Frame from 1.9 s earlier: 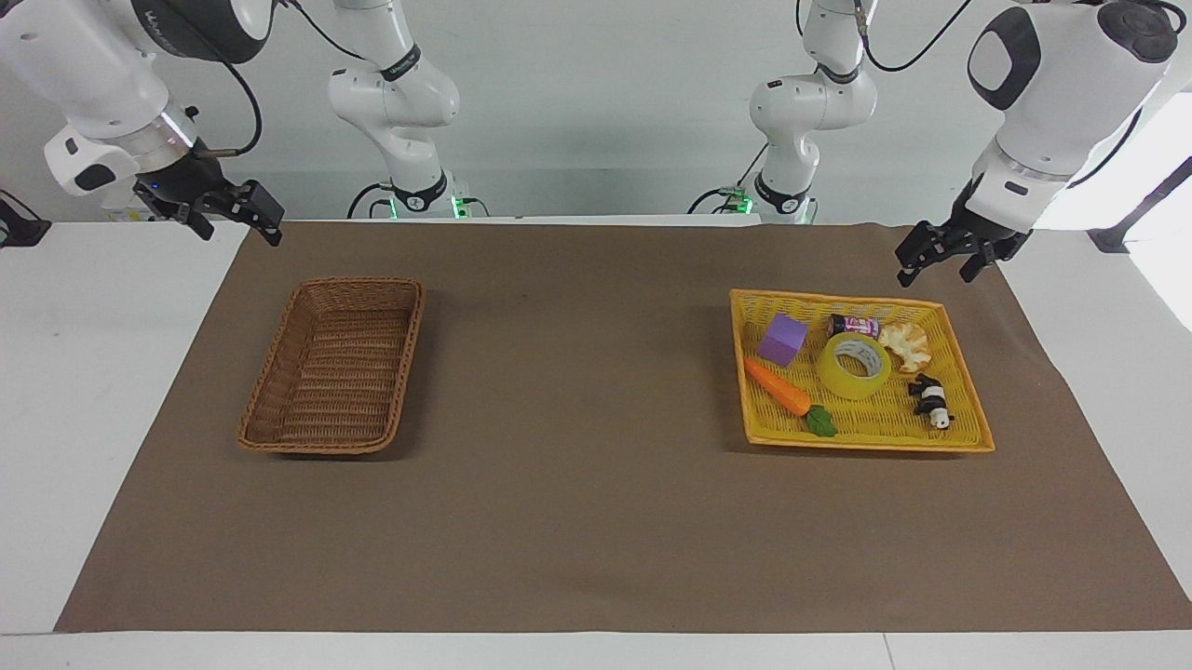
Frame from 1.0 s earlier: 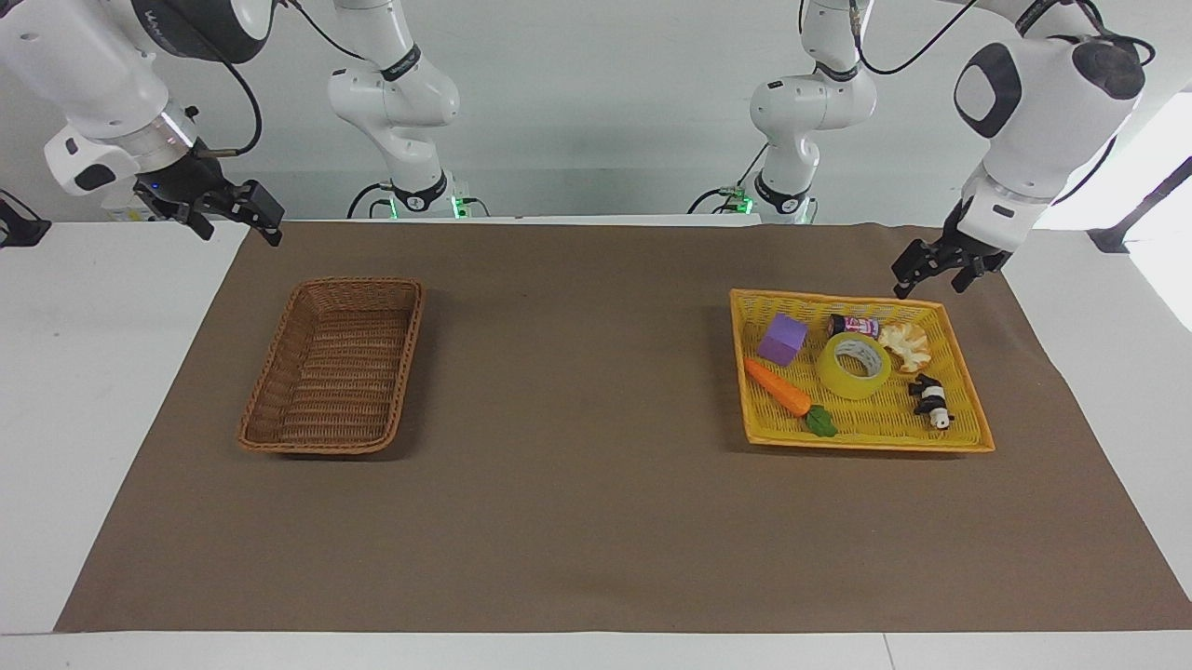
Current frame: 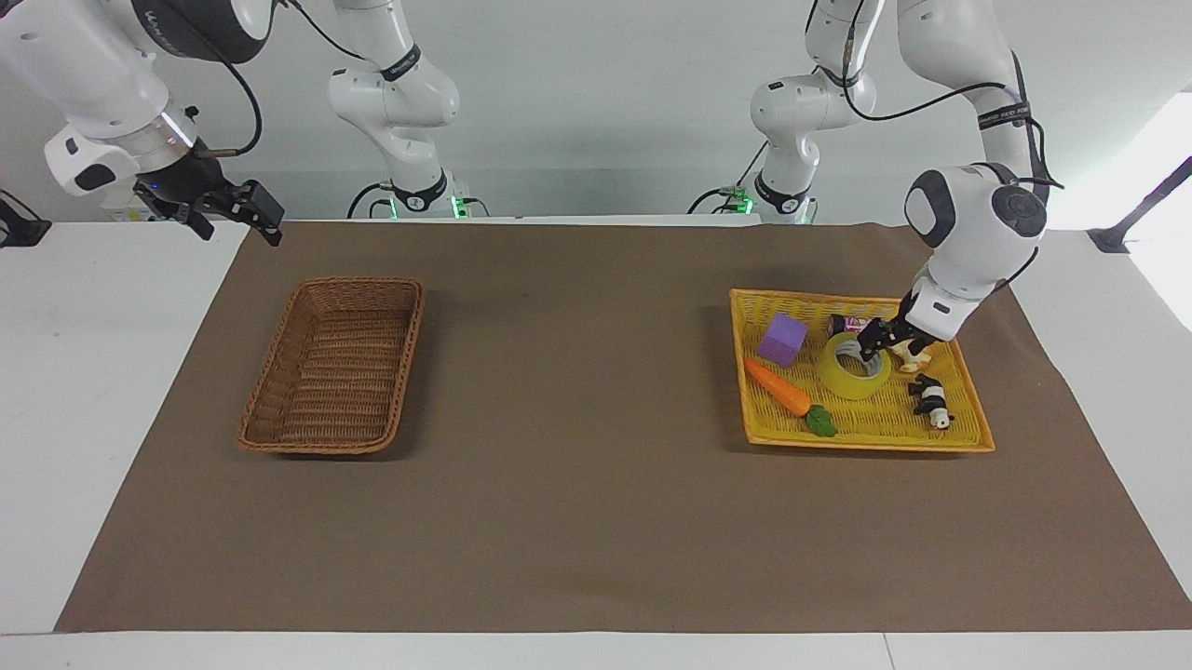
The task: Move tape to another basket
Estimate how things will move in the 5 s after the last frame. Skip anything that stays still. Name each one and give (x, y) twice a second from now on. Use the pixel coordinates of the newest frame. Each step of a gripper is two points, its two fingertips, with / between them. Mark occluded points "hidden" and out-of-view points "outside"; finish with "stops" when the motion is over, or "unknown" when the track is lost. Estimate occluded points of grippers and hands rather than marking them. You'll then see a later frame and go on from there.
yellow tape roll: (853, 367) (853, 367) (853, 367) (853, 365) (863, 363) (857, 359) (726, 344) (659, 320) (616, 299) stops
robot's left gripper: (867, 359)/(912, 353) (866, 362)/(904, 356) (862, 369)/(891, 364) (868, 368)/(878, 367) (880, 368)/(890, 366) (885, 361)/(896, 358) (745, 347)/(755, 344) (669, 322)/(678, 321) (629, 304)/(639, 303) (620, 302)/(631, 301) (620, 302)/(630, 301)
robot's right gripper: (211, 235)/(274, 240) (211, 235)/(274, 240) (211, 235)/(274, 240) (211, 235)/(274, 240) (211, 235)/(274, 240) (211, 235)/(274, 240) (211, 235)/(274, 240) (211, 235)/(275, 240) (217, 232)/(280, 237) (283, 237)/(336, 228) (382, 249)/(414, 225)

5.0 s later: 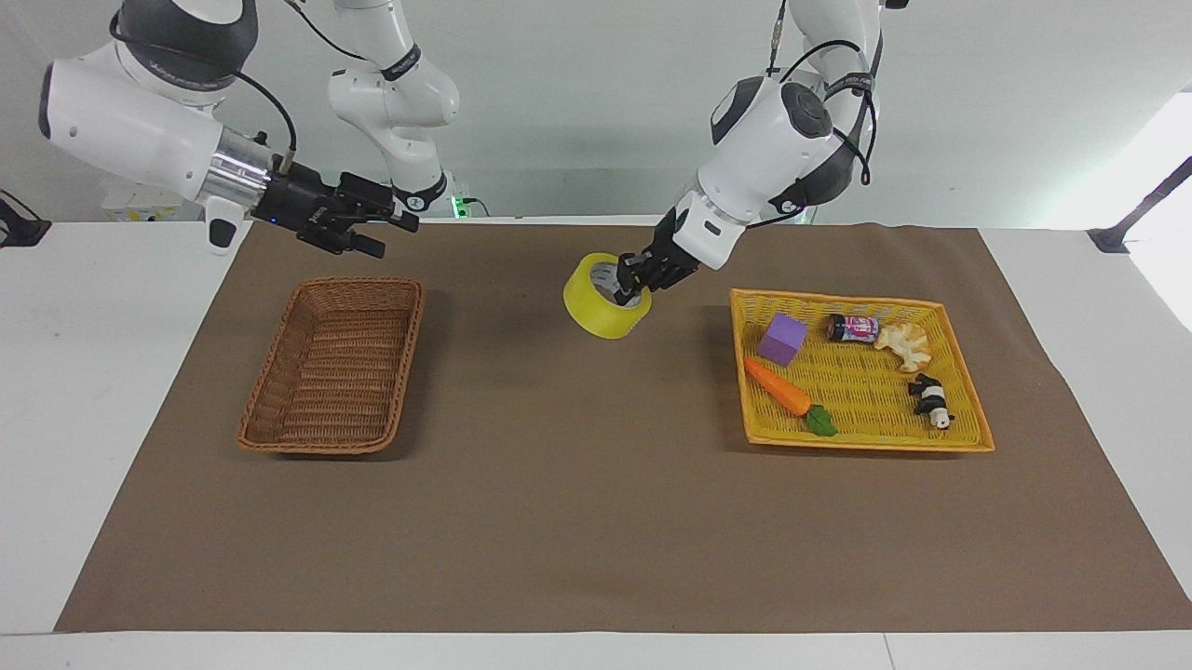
yellow tape roll: (607, 296) (607, 296) (607, 296) (604, 295) (603, 294) (601, 292) (600, 292) (600, 292) (599, 294) (594, 298) (542, 309)
robot's left gripper: (620, 302)/(630, 301) (620, 302)/(630, 301) (620, 302)/(630, 301) (619, 301)/(629, 301) (617, 300)/(627, 299) (614, 299)/(624, 298) (613, 298)/(623, 297) (613, 299)/(623, 298) (608, 297)/(628, 295) (700, 260)/(745, 252) (910, 302)/(942, 279)
robot's right gripper: (388, 251)/(419, 227) (486, 268)/(514, 238) (517, 290)/(546, 258) (531, 296)/(561, 258) (549, 304)/(581, 266) (553, 302)/(585, 265) (559, 300)/(586, 269) (568, 295)/(586, 274) (568, 296)/(586, 275) (565, 299)/(584, 279) (518, 313)/(535, 295)

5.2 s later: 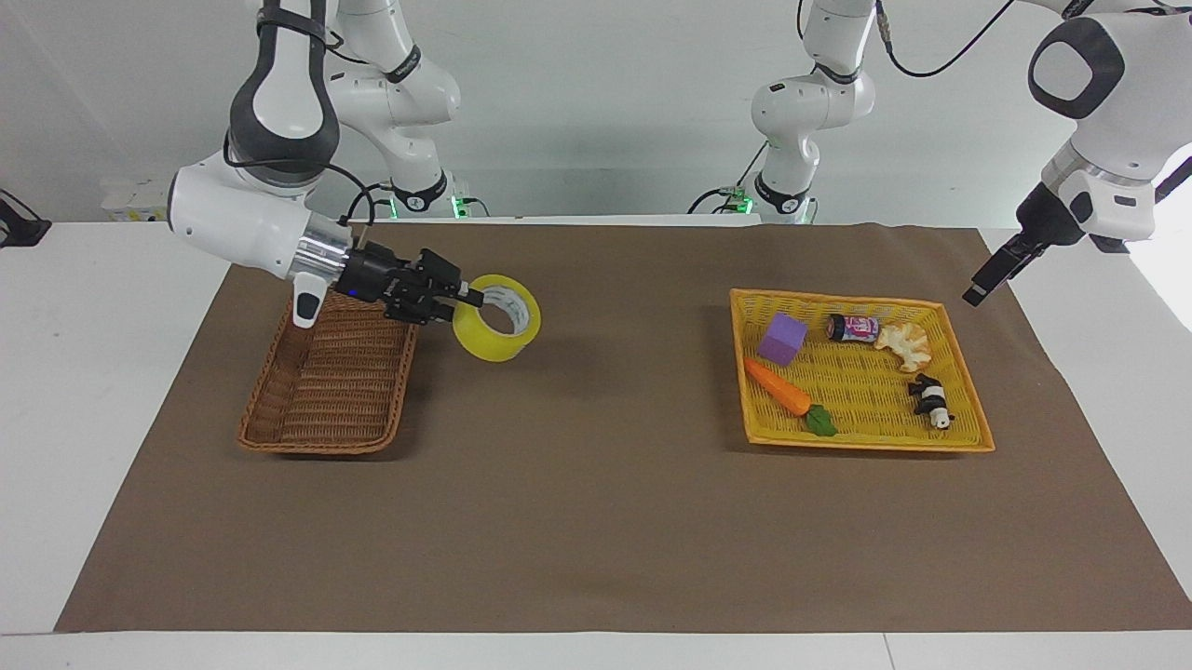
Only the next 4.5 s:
yellow tape roll: (495, 318) (397, 322) (362, 333) (348, 342) (340, 348) stops
robot's left gripper: (970, 300)/(1003, 275) (964, 301)/(999, 276) (961, 301)/(996, 277) (951, 296)/(996, 279) (942, 298)/(989, 283) (923, 285)/(974, 275) (917, 283)/(969, 274) (918, 280)/(970, 272) (925, 280)/(979, 271) (915, 280)/(970, 272)
robot's right gripper: (472, 318)/(487, 301) (371, 321)/(386, 308) (331, 331)/(344, 317) (325, 347)/(339, 333) (300, 352)/(328, 328) (252, 334)/(298, 308) (233, 259)/(296, 247) (206, 223)/(270, 224) (210, 243)/(275, 245) (201, 240)/(267, 242)

